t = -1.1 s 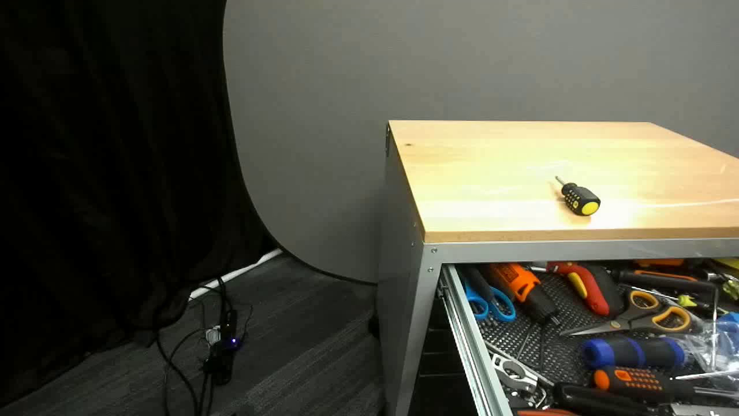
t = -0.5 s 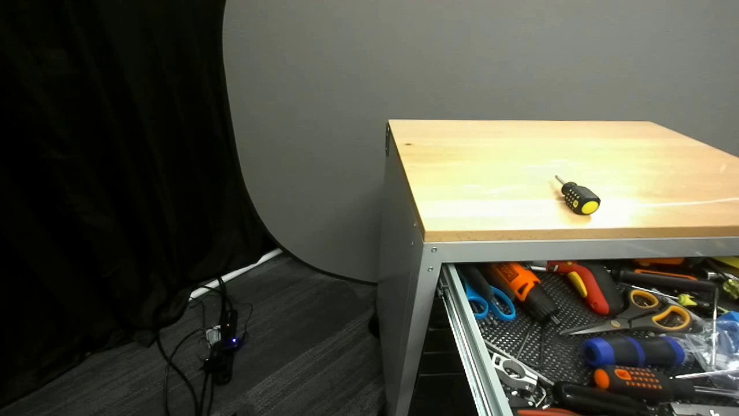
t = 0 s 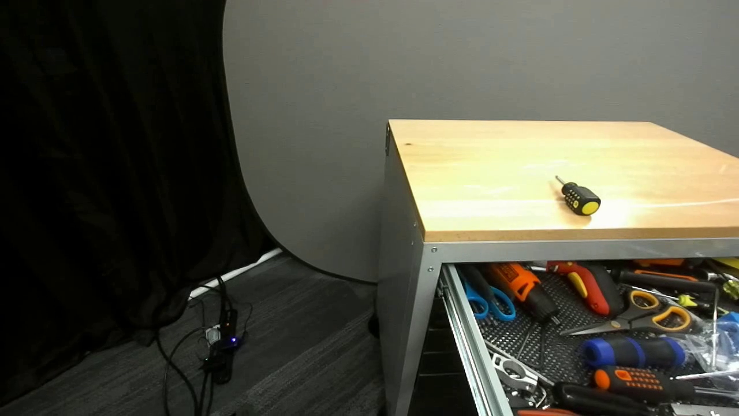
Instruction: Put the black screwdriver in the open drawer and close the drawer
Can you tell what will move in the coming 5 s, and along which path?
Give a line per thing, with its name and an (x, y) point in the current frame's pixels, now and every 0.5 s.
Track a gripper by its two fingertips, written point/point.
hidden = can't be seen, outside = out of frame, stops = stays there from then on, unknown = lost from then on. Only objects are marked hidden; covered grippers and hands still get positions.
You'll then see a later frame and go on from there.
black and yellow stubby screwdriver: (580, 199) (580, 199) (579, 198) (579, 196) (578, 195) (578, 195) (572, 194) (621, 192) (727, 253) (688, 359) (701, 363)
gripper: outside outside/(737, 212) (688, 205)/(617, 203) (622, 204)/(562, 203) (597, 193)/(539, 196) (601, 186)/(548, 189) (580, 202)/(557, 203) (625, 201)/(599, 201) outside/(711, 267) outside/(736, 335) outside

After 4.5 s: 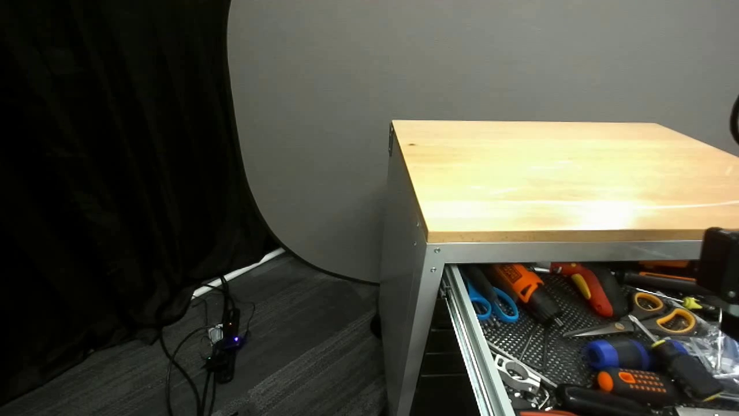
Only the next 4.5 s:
black and yellow stubby screwdriver: (686, 366) (702, 362) (714, 359) (707, 353) (694, 339) hidden hidden hidden hidden hidden
black metal tool drawer: (624, 352) (624, 352) (624, 352) (621, 346) (613, 326) (607, 311) (601, 296) (596, 284) (593, 277) (593, 277)
gripper: outside outside outside outside outside (735, 374)/(728, 372) (665, 329)/(659, 327) (612, 298)/(607, 296) (595, 286)/(587, 283) (644, 277)/(590, 263)

